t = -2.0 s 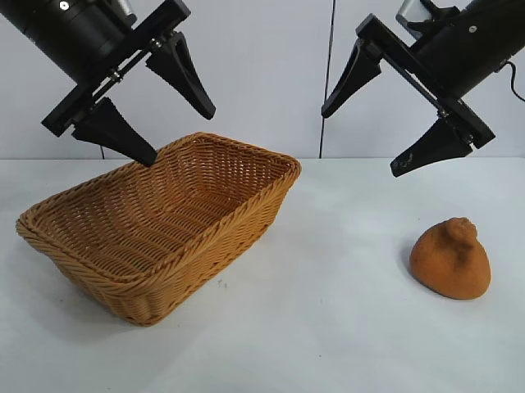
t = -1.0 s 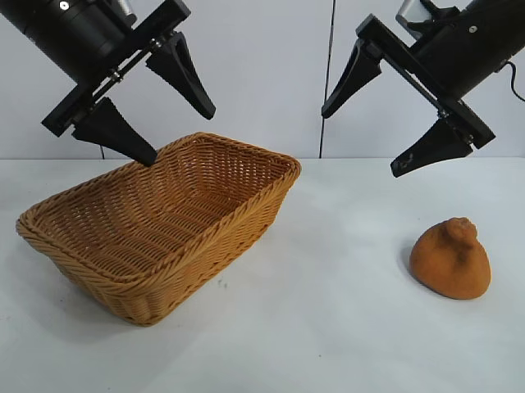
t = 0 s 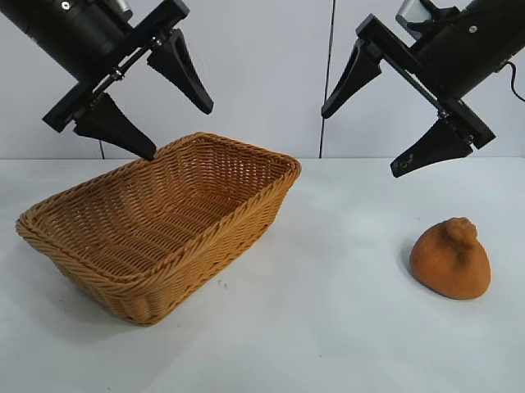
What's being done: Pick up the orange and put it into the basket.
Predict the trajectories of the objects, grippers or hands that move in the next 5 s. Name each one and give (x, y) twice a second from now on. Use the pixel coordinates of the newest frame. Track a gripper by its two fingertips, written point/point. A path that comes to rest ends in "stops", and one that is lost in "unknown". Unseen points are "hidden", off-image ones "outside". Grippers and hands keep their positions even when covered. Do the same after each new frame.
brown wicker basket: (158, 227) (158, 227) (158, 227) (158, 227) (158, 227) (159, 227) (184, 213) (213, 186) (215, 207) (219, 229) (216, 236)
robot's left gripper: (164, 151)/(201, 124) (72, 86)/(120, 54) outside/(52, 156) outside/(44, 220) (33, 287)/(80, 252) (51, 311)/(78, 291) (82, 252)/(89, 247) (106, 195)/(113, 193) (112, 217)/(119, 215) (115, 234)/(124, 231) (93, 210)/(143, 197)

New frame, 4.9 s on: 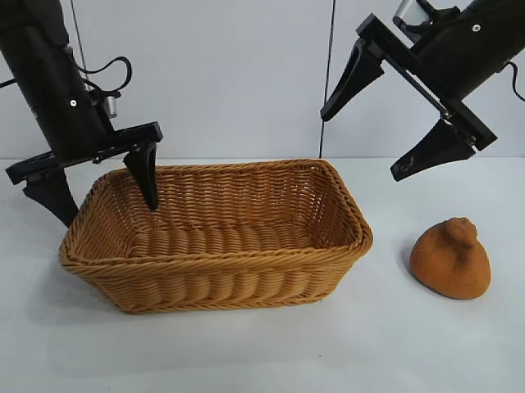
soft knob-topped orange: (450, 260) (450, 260) (450, 260) (450, 260) (450, 260) (450, 260) (450, 260) (450, 260) (452, 209) (453, 140) (406, 102)
robot's left gripper: (94, 230)/(143, 217) (29, 137)/(81, 133) outside/(13, 129) outside stops
robot's right gripper: (337, 137)/(380, 172) (337, 137)/(380, 172) (337, 137)/(380, 172) (337, 138)/(380, 174) (338, 134)/(382, 169) (387, 124)/(437, 147) (482, 136)/outside (472, 188)/outside (444, 261)/(467, 271) (455, 166)/(458, 167) (392, 103)/(394, 104)

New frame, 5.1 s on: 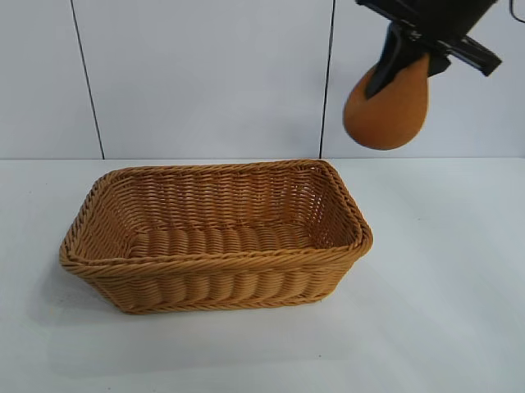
soft knob-topped orange: (387, 103) (244, 139) (234, 229) (236, 239) stops
robot's right gripper: (369, 105)/(371, 106) (232, 132)/(235, 133) (222, 228)/(225, 228) (196, 217)/(244, 222) (245, 130)/(293, 129) (385, 114)/(432, 114) (466, 130)/(517, 132) outside outside stops

